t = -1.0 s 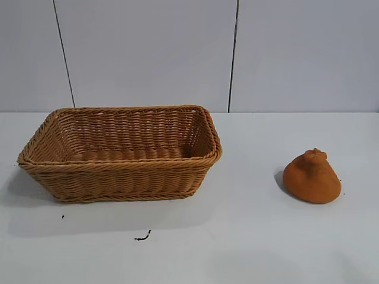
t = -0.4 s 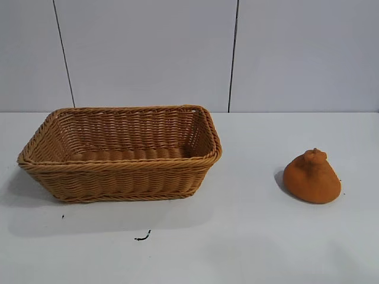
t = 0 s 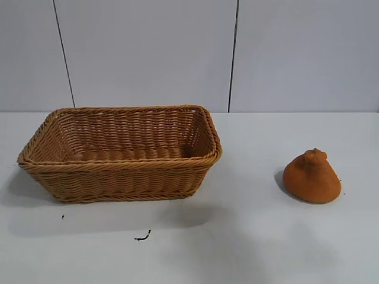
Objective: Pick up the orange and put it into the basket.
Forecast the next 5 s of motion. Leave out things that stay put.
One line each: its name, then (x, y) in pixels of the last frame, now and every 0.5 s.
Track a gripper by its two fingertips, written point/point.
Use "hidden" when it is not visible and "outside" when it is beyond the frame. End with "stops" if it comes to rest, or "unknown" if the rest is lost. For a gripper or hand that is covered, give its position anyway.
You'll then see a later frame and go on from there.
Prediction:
orange with knobby top: (312, 177) (312, 177) (312, 177) (312, 176) (314, 139) (308, 55) (245, 53) (198, 99) (151, 144) (138, 154) (138, 154)
black robot gripper: outside (344, 61)/(378, 64) (288, 147)/(348, 150) (293, 182)/(337, 182) (311, 144)/(328, 134) (305, 60)/(323, 49) (241, 58)/(261, 47) (184, 91)/(217, 81) (127, 123)/(173, 115) (123, 76)/(176, 71) (232, 64)/(278, 60)

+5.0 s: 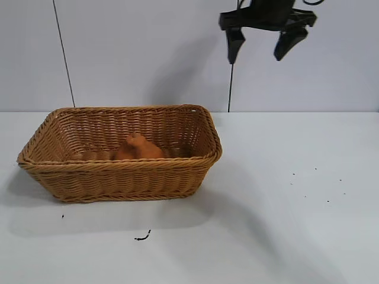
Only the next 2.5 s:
black robot gripper: (232, 64)/(278, 60) (319, 66)/(370, 66) outside outside outside outside

